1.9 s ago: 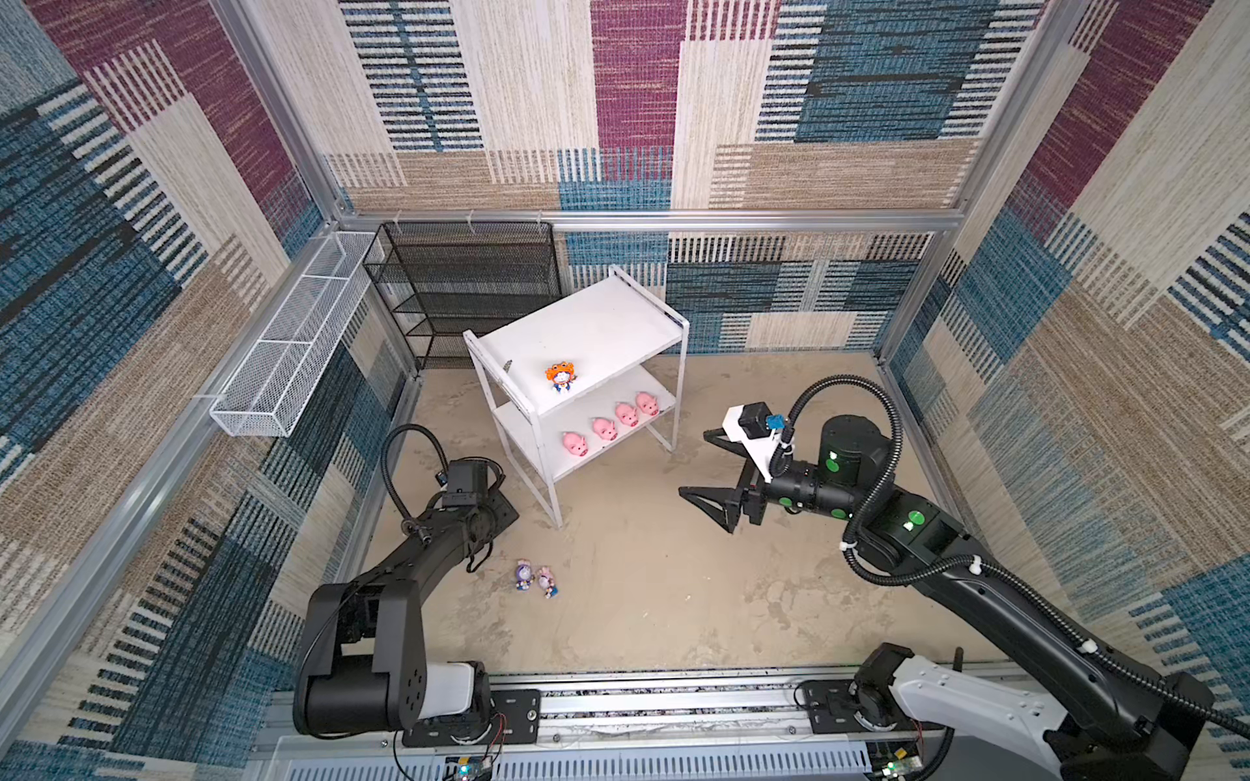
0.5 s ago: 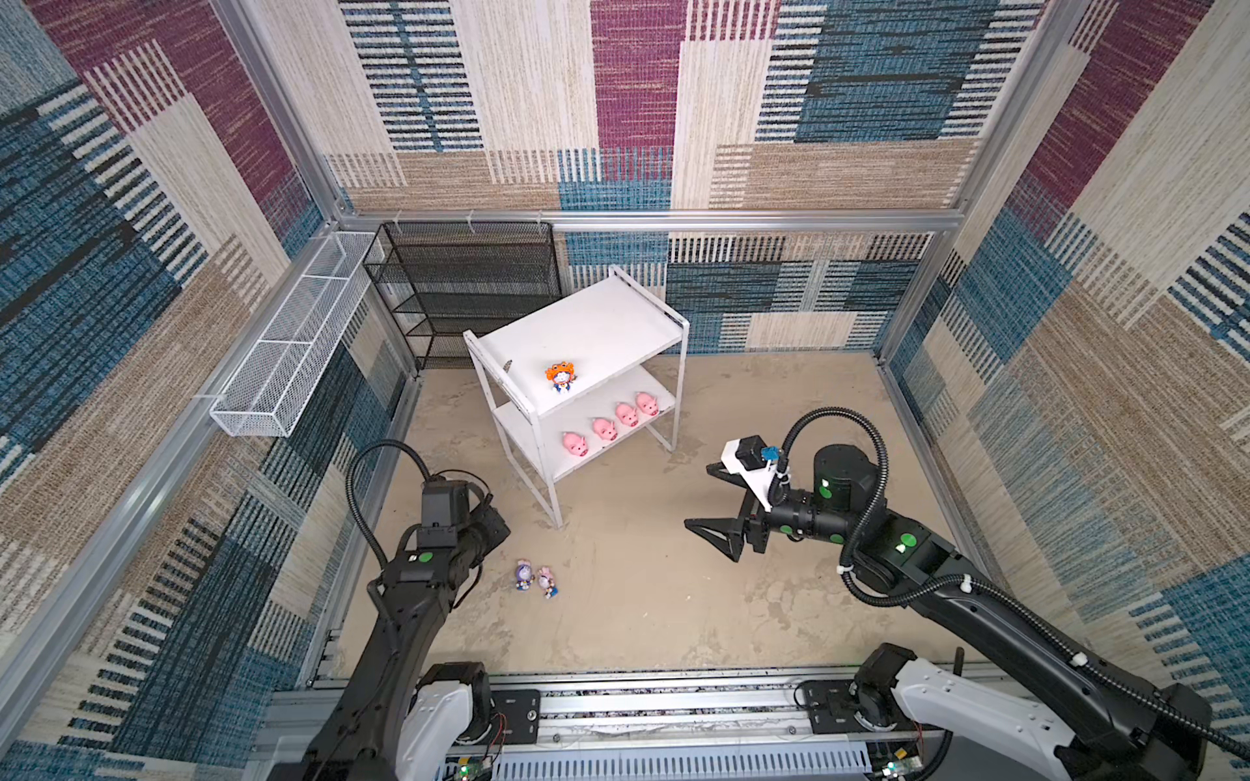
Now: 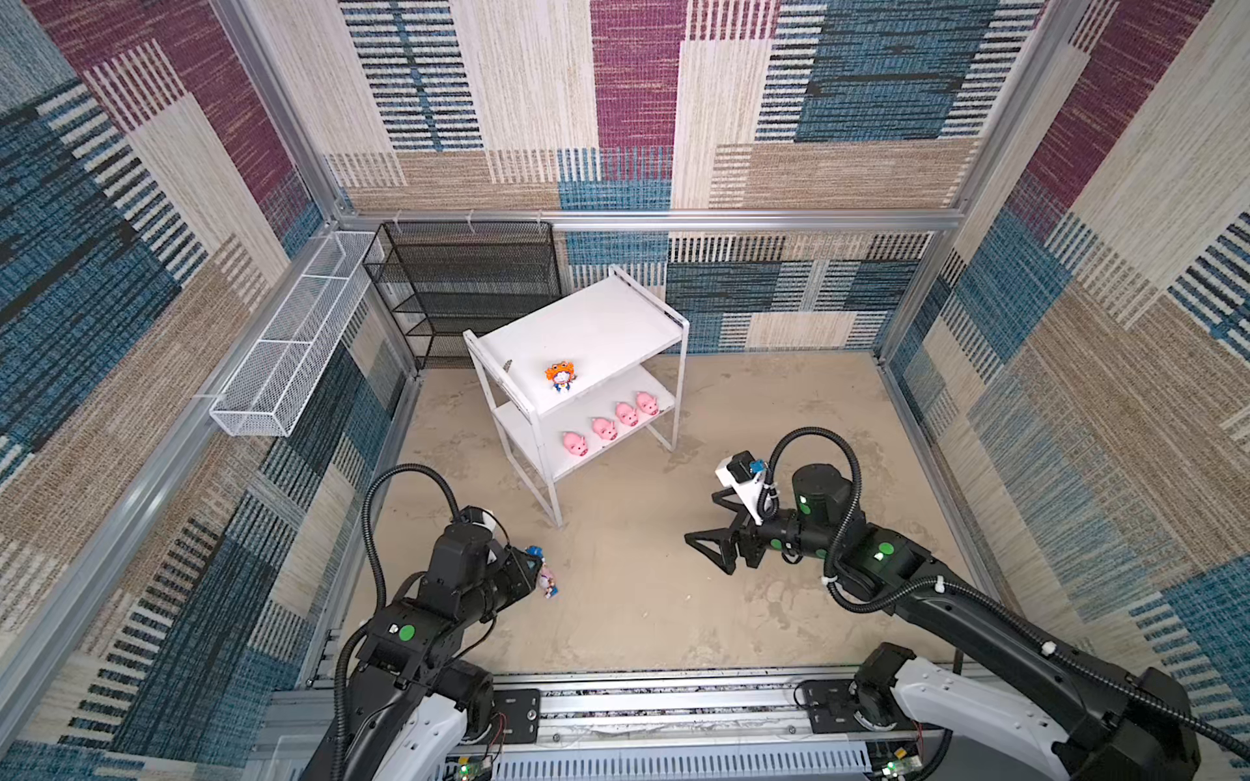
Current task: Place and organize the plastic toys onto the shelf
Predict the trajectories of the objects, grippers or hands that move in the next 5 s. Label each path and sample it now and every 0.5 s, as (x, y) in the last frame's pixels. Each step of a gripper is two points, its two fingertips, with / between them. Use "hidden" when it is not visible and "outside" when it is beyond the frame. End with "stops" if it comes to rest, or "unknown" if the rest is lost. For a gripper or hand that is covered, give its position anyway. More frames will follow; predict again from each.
blue-hooded toy figurine: (533, 555) (572, 576) (594, 576) (600, 589) (603, 595) (605, 594) (607, 592) (614, 589) (621, 582) (623, 566) (623, 559)
robot's left gripper: (530, 568)/(540, 562) (567, 588)/(577, 582) (588, 588)/(598, 582) (594, 609)/(603, 604) (592, 609)/(601, 603) (599, 606)/(612, 598) (594, 594)/(616, 580) (594, 577)/(614, 574) (600, 556)/(616, 562) (611, 557)/(621, 565) (615, 555)/(620, 559)
robot's right gripper: (686, 538)/(712, 500) (651, 622)/(665, 569) (622, 621)/(632, 561) (594, 612)/(599, 568) (592, 609)/(593, 584) (594, 592)/(596, 572) (599, 594)/(602, 576) (609, 593)/(611, 576) (617, 601)/(618, 587) (611, 584)/(614, 573) (607, 579)/(610, 567)

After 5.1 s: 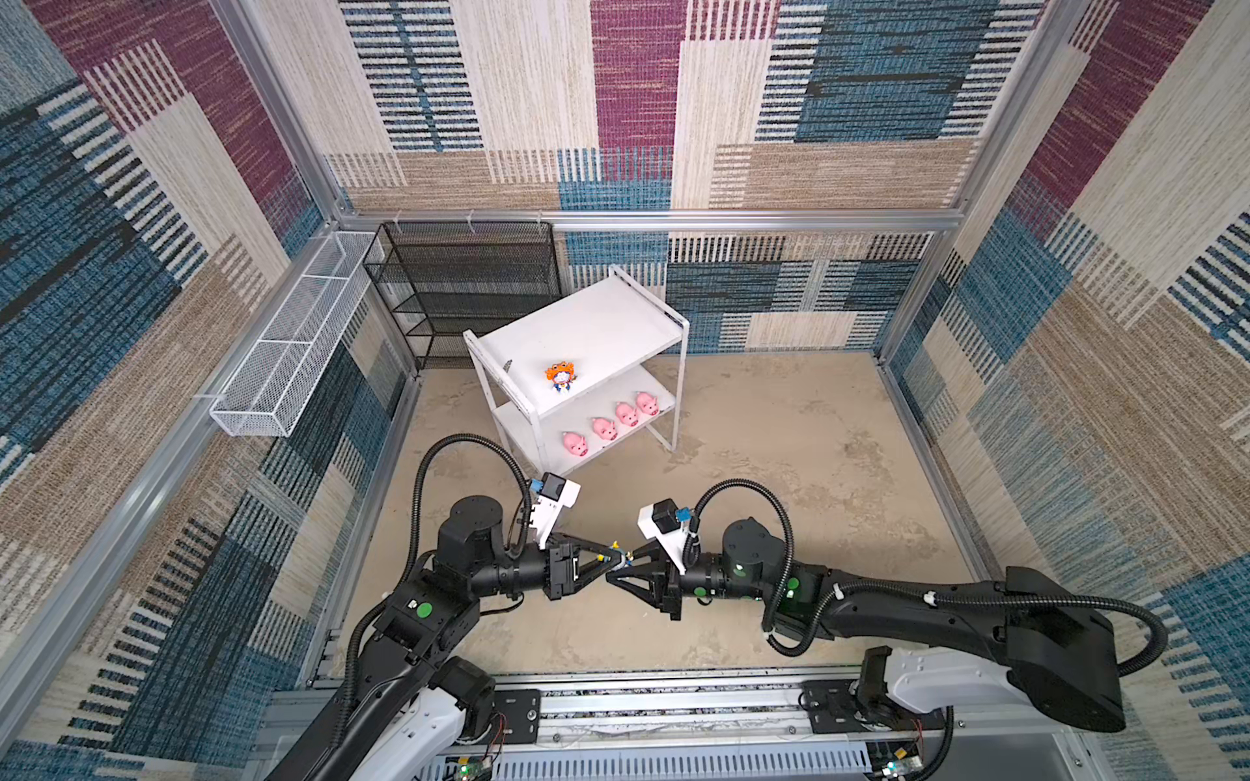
blue-hooded toy figurine: (623, 558) (623, 558) (617, 521) (612, 432) (607, 373) (603, 364) (599, 359) (598, 359) (598, 359) (598, 357) hidden
robot's left gripper: (615, 555)/(621, 559) (613, 551)/(619, 556) (607, 512)/(615, 519) (605, 411)/(616, 419) (603, 368)/(615, 378) (602, 350)/(614, 359) stops
robot's right gripper: (606, 578)/(609, 567) (609, 588)/(616, 555) (634, 592)/(647, 541) (650, 591)/(666, 536) (652, 574)/(671, 513) (655, 529)/(687, 473) (656, 534)/(686, 477) (656, 540)/(684, 483) stops

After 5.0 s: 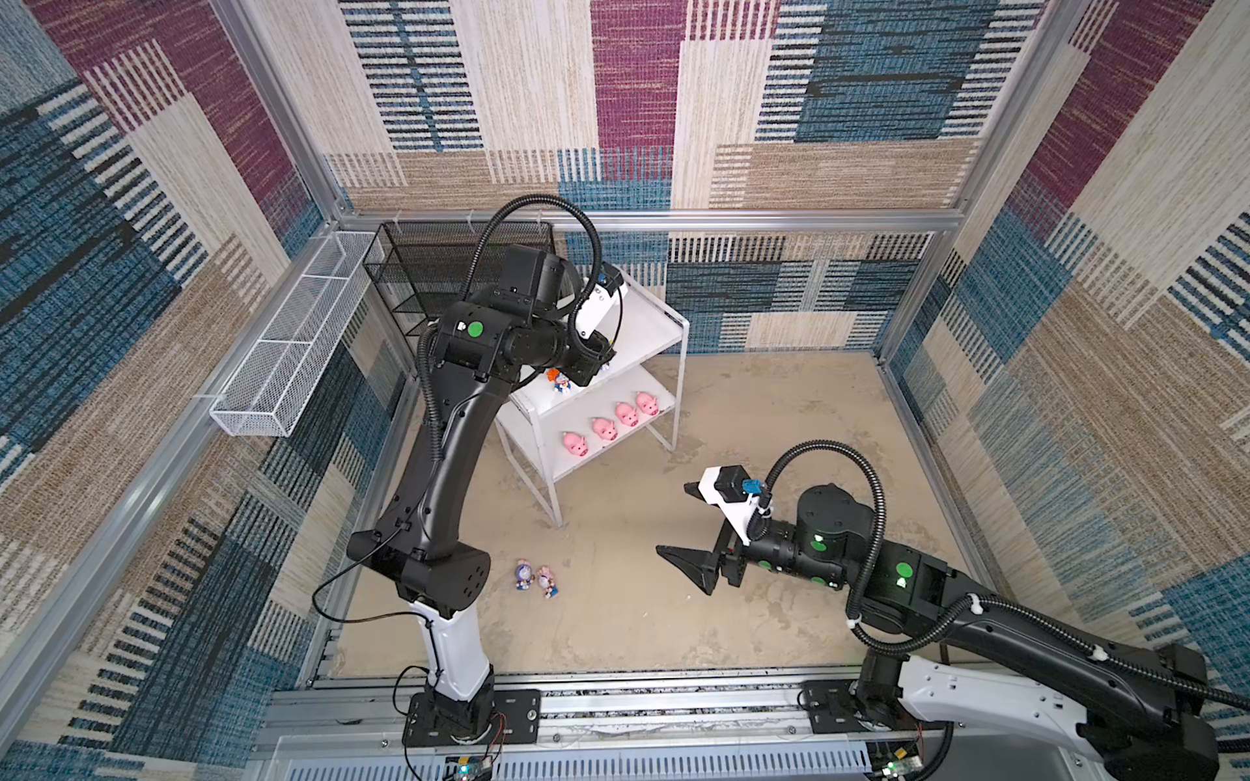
robot's left gripper: (601, 347)/(612, 355) (599, 350)/(610, 358) (599, 349)/(610, 357) (593, 346)/(612, 360) (588, 343)/(613, 362) (557, 339)/(593, 361) (529, 386)/(565, 404) (541, 371)/(567, 383) (537, 371)/(560, 381) (529, 371)/(552, 381) (525, 368)/(549, 378)

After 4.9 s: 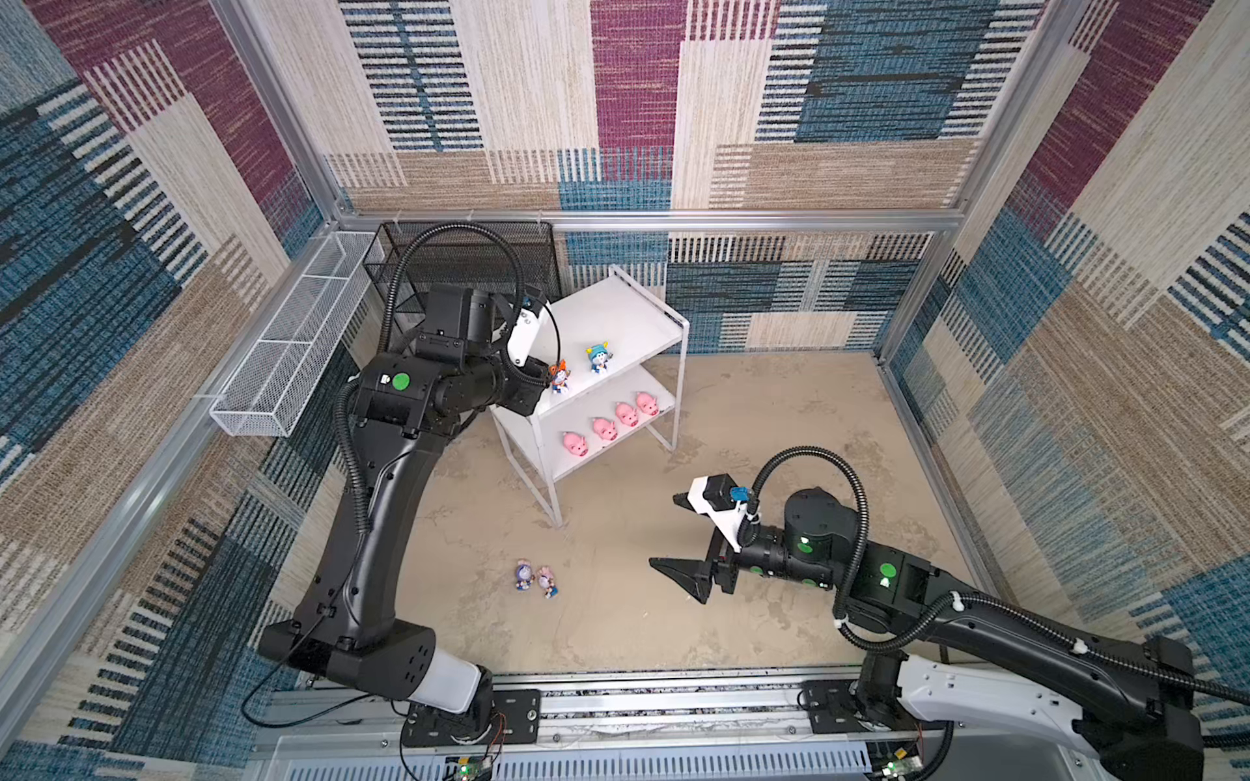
pink-hooded toy figurine: (547, 582) (547, 582) (547, 582) (547, 582) (547, 582) (547, 582) hidden (586, 574) (626, 562) (660, 525) (673, 476)
robot's left gripper: (526, 368)/(550, 379) (524, 367)/(549, 378) (488, 382)/(549, 409) (443, 488)/(509, 502) (446, 515)/(511, 523) (441, 518)/(507, 525) (440, 520)/(506, 527) (462, 519)/(524, 531) (530, 514)/(574, 545) (586, 515)/(616, 557) (606, 508)/(638, 556)
robot's right gripper: (650, 561)/(673, 502) (651, 561)/(673, 502) (637, 568)/(657, 510) (583, 610)/(599, 568) (542, 599)/(561, 577) (534, 590)/(553, 572) (538, 584)/(551, 571) (560, 581)/(570, 569) (609, 567)/(616, 549) (672, 543)/(678, 522) (667, 474)/(673, 453)

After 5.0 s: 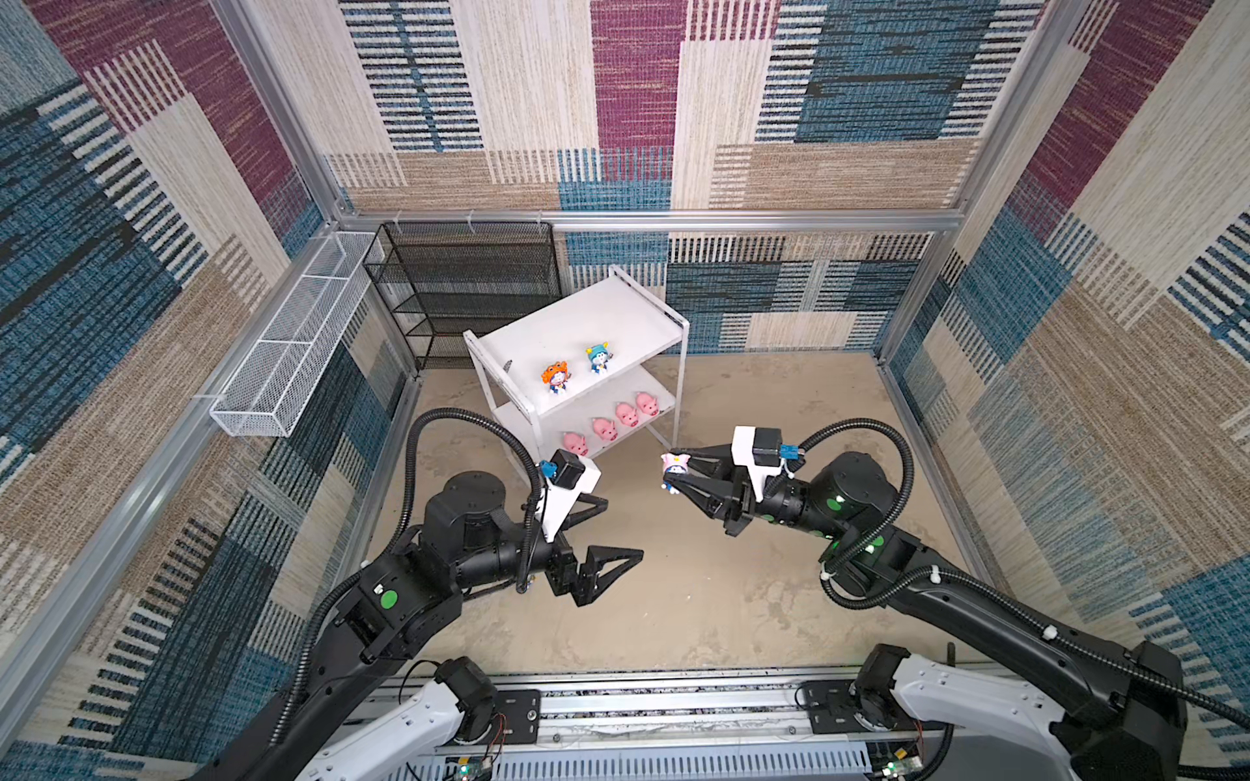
pink-hooded toy figurine: (674, 473) (668, 494) (674, 496) (672, 494) (669, 500) (666, 505) (666, 489) (659, 385) (642, 349) (634, 340) (631, 340)
robot's left gripper: (609, 506)/(641, 555) (648, 485)/(673, 528) (672, 507)/(677, 518) (667, 506)/(672, 515) (663, 511)/(667, 520) (659, 517)/(663, 526) (606, 486)/(640, 533) (548, 489)/(597, 538) (533, 458)/(590, 500) (544, 436)/(600, 482) (545, 438)/(601, 484)
robot's right gripper: (664, 476)/(669, 455) (664, 510)/(663, 487) (668, 505)/(667, 483) (664, 501)/(664, 480) (658, 508)/(657, 487) (660, 515)/(658, 494) (660, 494)/(660, 473) (651, 387)/(654, 368) (635, 352)/(637, 334) (626, 345)/(629, 328) (623, 345)/(625, 328)

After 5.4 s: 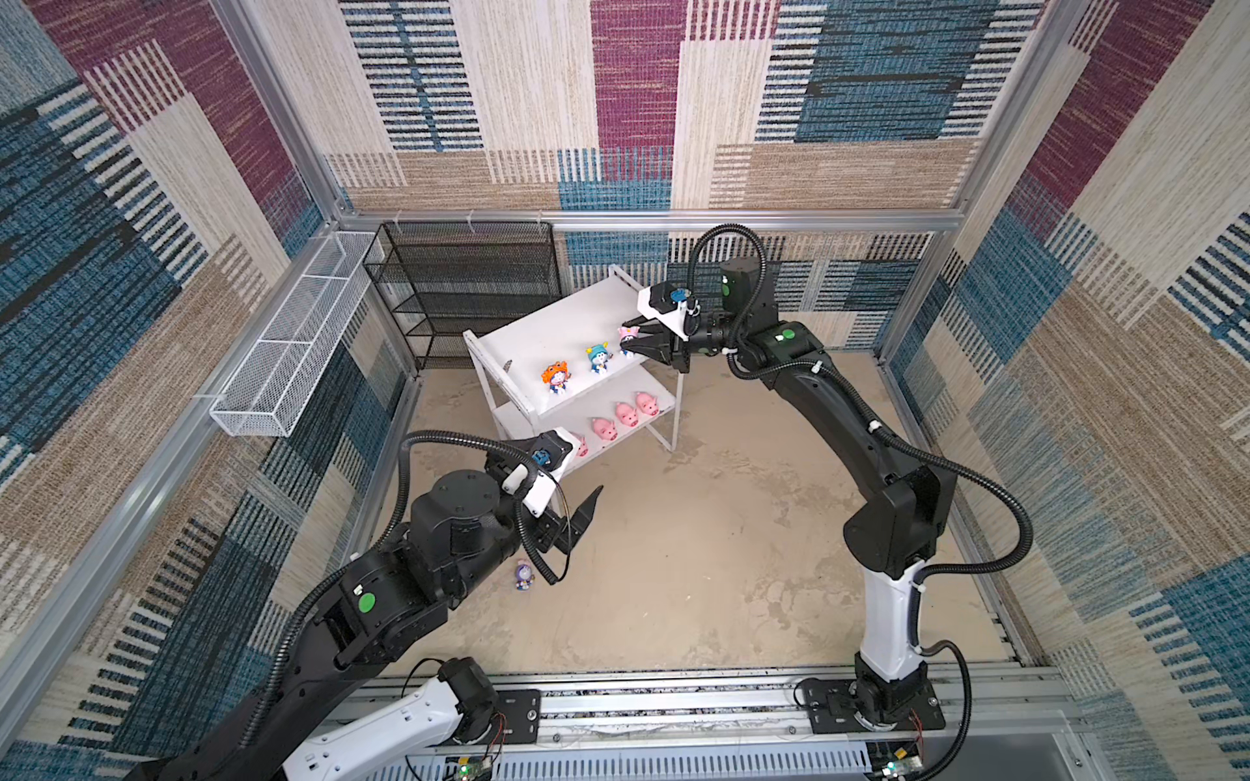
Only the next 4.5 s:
robot's left gripper: (542, 442)/(598, 488) (540, 444)/(596, 489) (520, 455)/(579, 496) (499, 515)/(560, 526) (475, 564)/(532, 547) (504, 579)/(546, 560) (502, 579)/(533, 563) (509, 575)/(538, 562) (512, 579)/(541, 566) (522, 587)/(546, 578)
robot's right gripper: (622, 344)/(623, 328) (622, 344)/(625, 321) (641, 356)/(648, 310) (687, 446)/(709, 388) (696, 512)/(715, 460) (672, 559)/(685, 512) (661, 559)/(674, 514) stops

